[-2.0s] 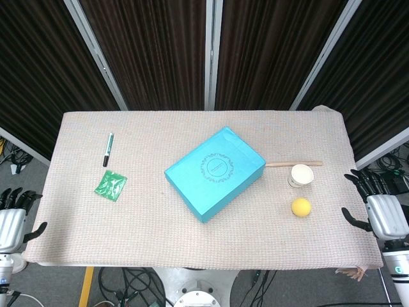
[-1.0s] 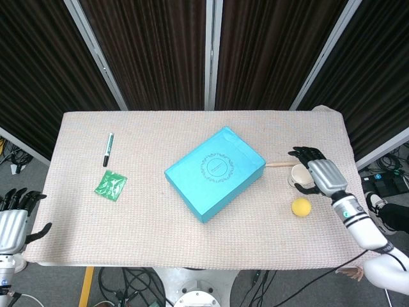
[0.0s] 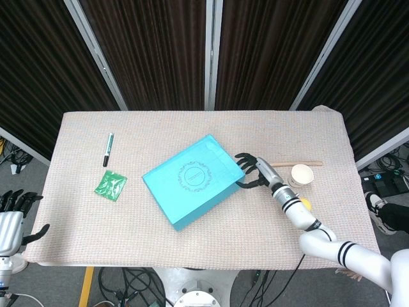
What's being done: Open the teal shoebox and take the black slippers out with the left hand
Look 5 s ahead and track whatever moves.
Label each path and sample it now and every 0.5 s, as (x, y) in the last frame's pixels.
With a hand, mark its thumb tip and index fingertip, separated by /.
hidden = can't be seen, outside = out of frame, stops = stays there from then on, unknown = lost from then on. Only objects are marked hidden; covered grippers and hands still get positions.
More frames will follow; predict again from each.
teal shoebox: (194, 182) (180, 184) (180, 184) (180, 184) (180, 184) (182, 183) (185, 180) (177, 163) (167, 153) (167, 159) (167, 160)
left robot hand: (49, 224)/(43, 197) (67, 214)/(68, 185) (120, 207)/(131, 177) (129, 209)/(143, 181) (141, 210)/(155, 182) (144, 202)/(151, 184) (146, 197)/(147, 176) (133, 178)/(132, 160) (116, 160)/(110, 144) (107, 155)/(90, 132) (130, 176)/(131, 142)
right robot hand: (236, 183)/(237, 162) (226, 177)/(225, 148) (275, 157)/(279, 112) (297, 171)/(303, 127) (298, 173)/(305, 130) (300, 176)/(307, 133) (301, 175)/(308, 133) (301, 175)/(308, 132) (302, 175)/(309, 133) (304, 177)/(310, 134) (305, 179)/(310, 137)

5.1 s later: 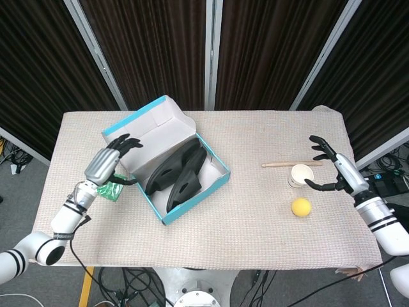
teal shoebox: (167, 160) (167, 160) (167, 160) (167, 160) (167, 160) (167, 160) (167, 160) (167, 160) (176, 157) stops
black slipper: (186, 180) (186, 180) (186, 180) (186, 180) (185, 180) (184, 180) (183, 179) (184, 179) (184, 163) (162, 147) (109, 166)
black slipper: (171, 166) (171, 166) (171, 166) (171, 166) (171, 166) (171, 166) (171, 166) (171, 166) (180, 164) stops
left robot hand: (137, 181)/(142, 145) (156, 194)/(173, 158) (167, 202)/(188, 170) (172, 205)/(196, 173) (175, 205)/(201, 174) (175, 202)/(200, 174) (174, 196)/(194, 173) (175, 195)/(194, 173) (171, 183)/(188, 157) (143, 174)/(156, 135) (93, 193)/(100, 152)
right robot hand: (305, 180)/(310, 138) (307, 180)/(312, 137) (308, 180)/(313, 137) (310, 179)/(316, 137) (313, 178)/(319, 137) (314, 178)/(320, 137) stops

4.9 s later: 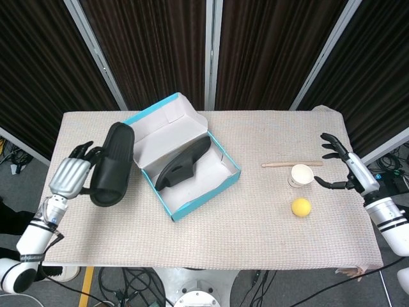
black slipper: (112, 164) (87, 178) (106, 185) (107, 189) stops
left robot hand: (96, 191)/(104, 150) (74, 202)/(77, 165) (92, 205)/(98, 170) (97, 208)/(100, 165) (118, 188)/(130, 150) (153, 183)/(174, 157) (171, 183)/(190, 161) (182, 179)/(200, 161) (185, 176)/(203, 165) (184, 174)/(200, 162) (182, 173)/(197, 161)

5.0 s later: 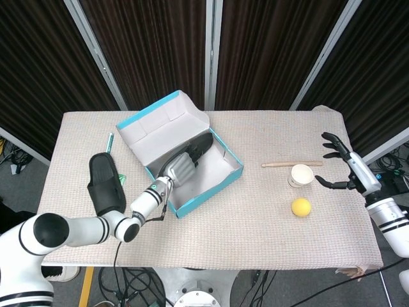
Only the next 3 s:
black slipper: (186, 159) (188, 158) (190, 157) (199, 166) (222, 204) (230, 216) (228, 217)
left robot hand: (182, 173)/(197, 161) (185, 171)/(202, 154) (178, 173)/(194, 148) (182, 182)/(199, 156) (206, 212)/(225, 195) (216, 218)/(238, 198) (208, 207)/(236, 173)

